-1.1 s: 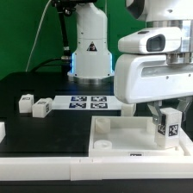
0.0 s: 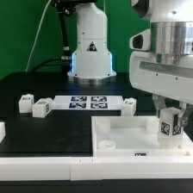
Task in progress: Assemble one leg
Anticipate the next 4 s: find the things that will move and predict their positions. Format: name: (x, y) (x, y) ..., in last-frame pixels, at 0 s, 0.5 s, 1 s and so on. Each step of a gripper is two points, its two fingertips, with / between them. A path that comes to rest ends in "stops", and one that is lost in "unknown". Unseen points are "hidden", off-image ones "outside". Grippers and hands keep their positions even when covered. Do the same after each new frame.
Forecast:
white table leg with tags: (170, 128) (171, 128) (171, 128) (171, 128) (171, 129) (171, 129) (169, 129) (159, 128) (150, 127)
white square tabletop: (137, 138) (137, 138) (137, 138) (137, 138) (136, 138) (136, 138) (134, 138) (128, 136) (121, 135)
gripper: (166, 119)/(178, 123) (164, 118)/(181, 125) (156, 118)/(191, 124) (153, 121)/(190, 121) (153, 123)/(186, 119) (162, 122)/(177, 121) (163, 121)/(180, 122) (146, 119)/(161, 123) (135, 115)/(162, 125)

